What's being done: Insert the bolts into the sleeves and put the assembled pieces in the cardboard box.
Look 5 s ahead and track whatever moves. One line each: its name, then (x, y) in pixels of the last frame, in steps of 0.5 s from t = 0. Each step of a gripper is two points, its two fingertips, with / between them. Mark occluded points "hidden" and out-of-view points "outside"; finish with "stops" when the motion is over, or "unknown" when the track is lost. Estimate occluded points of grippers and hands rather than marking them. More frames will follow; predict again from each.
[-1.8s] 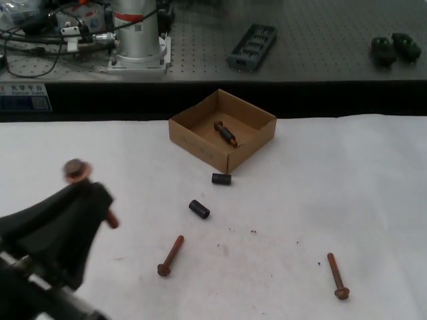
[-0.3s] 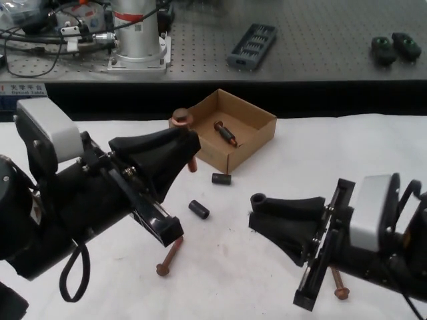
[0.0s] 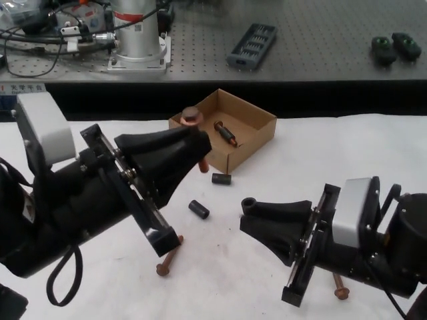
copper-colored bolt: (197, 139) (216, 149) (252, 174) (256, 189) (259, 161) (249, 161) (243, 165) (250, 184) (256, 171) (251, 168) (243, 170)
black sleeve: (250, 211) (248, 198) (246, 205) (246, 209) (244, 207) (244, 208) (243, 211) (242, 224) (243, 217) (246, 213) (248, 211)
left gripper: (197, 130)/(207, 141) (214, 140)/(225, 152) (252, 164)/(260, 176) (254, 179)/(263, 191) (258, 148)/(267, 161) (248, 148)/(256, 162) (243, 152)/(250, 166) (252, 173)/(257, 186) (258, 159)/(264, 173) (252, 157)/(259, 171) (244, 159)/(251, 173)
right gripper: (250, 208)/(244, 224) (247, 196)/(240, 213) (245, 203)/(238, 220) (246, 206)/(238, 223) (244, 205)/(237, 223) (243, 206)/(237, 224) (243, 208)/(237, 227) (241, 221)/(236, 240) (243, 214)/(237, 234) (246, 211)/(239, 231) (248, 209)/(242, 229)

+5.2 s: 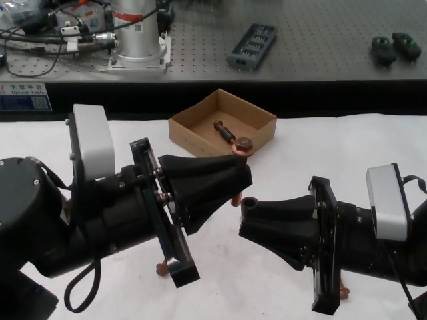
copper-colored bolt: (240, 171) (241, 172) (242, 172) (242, 172) (248, 178) (254, 184) (255, 181) (255, 176) (247, 170) (255, 185) (255, 193)
black sleeve: (250, 211) (250, 213) (250, 216) (250, 218) (250, 220) (250, 221) (250, 222) (250, 223) (250, 225) (251, 227) (250, 230)
left gripper: (241, 160)/(248, 174) (242, 160)/(249, 174) (242, 160)/(250, 174) (243, 161)/(250, 175) (248, 166)/(256, 180) (253, 172)/(261, 186) (255, 168)/(263, 183) (255, 163)/(264, 178) (247, 158)/(256, 173) (255, 173)/(263, 188) (255, 181)/(263, 196)
right gripper: (250, 208)/(243, 228) (250, 210)/(243, 231) (250, 212)/(243, 233) (250, 215)/(244, 236) (250, 216)/(244, 238) (250, 217)/(244, 240) (250, 218)/(244, 241) (250, 219)/(244, 242) (251, 221)/(244, 243) (251, 223)/(245, 246) (251, 225)/(244, 248)

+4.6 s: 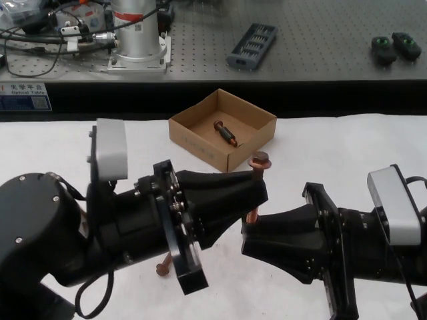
copper-colored bolt: (256, 188) (255, 194) (253, 200) (248, 212) (246, 218) (249, 231) (253, 230) (259, 180) (264, 118) (270, 57) (255, 69)
black sleeve: (251, 227) (250, 230) (249, 233) (250, 232) (249, 233) (250, 228) (253, 223) (258, 173) (264, 112) (269, 51) (253, 64)
left gripper: (256, 176)/(264, 191) (254, 182)/(262, 197) (253, 188)/(261, 203) (248, 201)/(256, 215) (242, 199)/(255, 216) (240, 201)/(260, 231) (212, 184)/(228, 208) (185, 197)/(197, 215) (161, 220)/(169, 232) (136, 243)/(141, 249) (129, 243)/(136, 249)
right gripper: (252, 223)/(245, 246) (250, 226)/(244, 248) (249, 228)/(244, 251) (250, 227)/(243, 250) (250, 227)/(243, 251) (251, 223)/(244, 245) (253, 218)/(248, 239) (257, 168)/(251, 185) (260, 107)/(255, 120) (264, 46)/(259, 55) (251, 60)/(247, 70)

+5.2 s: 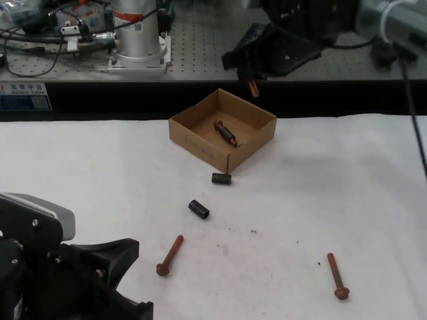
copper-colored bolt: (249, 74) (246, 114) (240, 127) (248, 135) (249, 135) (249, 135) (249, 135) hidden (249, 135) stops
black sleeve: (248, 69) (244, 110) (240, 125) (250, 133) (251, 133) (251, 133) (251, 133) hidden (251, 133) stops
bolt with black sleeve: (225, 134) (225, 134) (222, 135) (212, 139) hidden hidden hidden hidden hidden hidden hidden
left gripper: (129, 243)/(136, 249) (129, 243)/(136, 249) (129, 243)/(136, 249) (129, 244)/(135, 250) (128, 241)/(138, 248) (134, 210)/(161, 221) (185, 161)/(201, 175) (189, 193)/(187, 214) (198, 201)/(190, 218) (200, 201)/(192, 216) (200, 200)/(195, 212)
right gripper: (248, 65)/(242, 75) (247, 106)/(240, 115) (248, 113)/(235, 121) (253, 105)/(226, 115) (251, 79)/(232, 91) (315, 159)/(304, 170) (357, 245)/(344, 253) (382, 281)/(348, 298) (375, 276)/(341, 293) (373, 275)/(341, 291) (373, 275)/(343, 290)

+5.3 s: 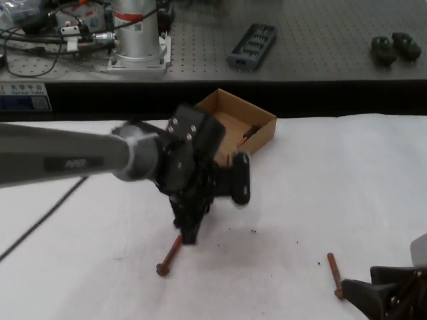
black sleeve: hidden hidden (116, 168) (101, 255) (109, 269) (111, 270) (111, 273) (110, 278) stops
copper-colored bolt: (338, 278) (338, 278) (338, 278) (338, 278) (337, 277) (337, 275) (322, 276) (299, 278) (285, 280) stops
left gripper: (199, 200)/(197, 210) (160, 148)/(168, 160) (115, 173)/(128, 185) (101, 258)/(113, 269) (109, 272)/(122, 284) (111, 273)/(123, 285) (111, 276)/(124, 288) (110, 281)/(123, 294) stops
right gripper: (373, 275)/(344, 289) (360, 234)/(339, 244) (350, 218)/(331, 226) (350, 251)/(327, 258) (350, 269)/(331, 276) (344, 271)/(331, 279) (326, 272)/(319, 282) (302, 272)/(298, 284) (272, 253)/(267, 267) (260, 235)/(265, 253) (280, 257)/(303, 277)

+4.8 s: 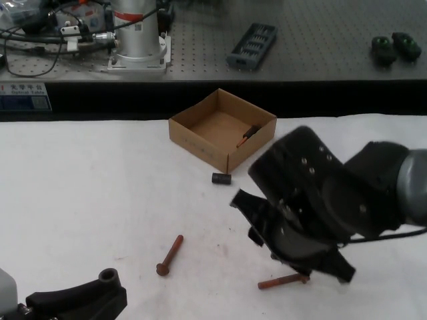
black sleeve: (110, 281) (110, 281) (110, 281) (110, 281) (110, 281) (110, 251) (109, 221) (135, 184) (220, 187) (231, 215) (235, 235)
copper-colored bolt: (285, 280) (285, 280) (285, 280) (274, 275) (274, 275) (276, 258) (279, 241) (279, 233) (277, 246) (284, 205) (264, 199)
left gripper: (110, 283)/(122, 297) (110, 283)/(122, 297) (110, 283)/(122, 297) (110, 283)/(122, 297) (110, 283)/(122, 297) (109, 253)/(124, 266) (107, 222)/(125, 235) (132, 185)/(151, 200) (217, 187)/(232, 203) (228, 214)/(240, 230) (233, 233)/(243, 249)
right gripper: (276, 251)/(300, 271) (287, 265)/(308, 285) (288, 271)/(304, 287) (276, 266)/(290, 281) (275, 268)/(283, 276) (278, 249)/(280, 258) (281, 229)/(276, 239) (280, 222)/(270, 234) (278, 236)/(268, 248) (287, 196)/(276, 208) (269, 187)/(258, 202)

